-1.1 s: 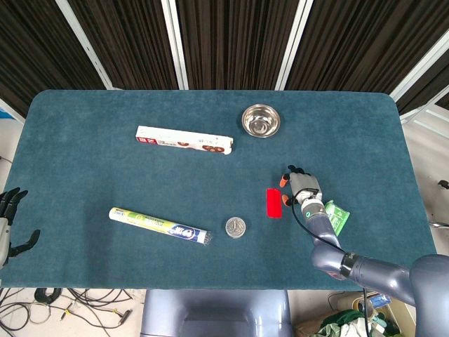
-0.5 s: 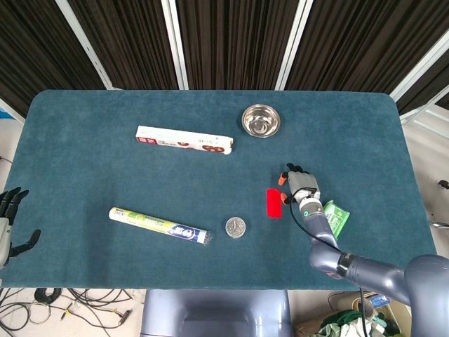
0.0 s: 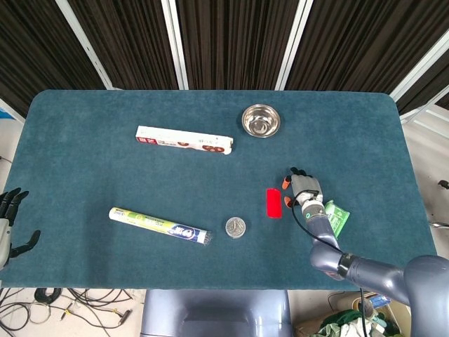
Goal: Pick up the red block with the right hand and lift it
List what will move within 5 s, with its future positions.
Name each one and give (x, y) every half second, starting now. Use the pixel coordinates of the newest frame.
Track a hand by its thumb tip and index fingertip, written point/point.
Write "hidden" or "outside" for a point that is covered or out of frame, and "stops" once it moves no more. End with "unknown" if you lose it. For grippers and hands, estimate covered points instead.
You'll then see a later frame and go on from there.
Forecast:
flat red block: (274, 203) (274, 203) (274, 203) (274, 203) (274, 203) (274, 203) (274, 203) (271, 207) (261, 209) (248, 197) (240, 186)
right robot hand: (286, 198)/(284, 187) (283, 198)/(281, 188) (280, 197)/(279, 189) (278, 199)/(276, 190) (278, 197)/(276, 191) (276, 195)/(276, 190) (275, 196)/(275, 192) (270, 204)/(270, 200) (262, 209)/(262, 206) (253, 195)/(252, 191) (246, 182)/(245, 178)

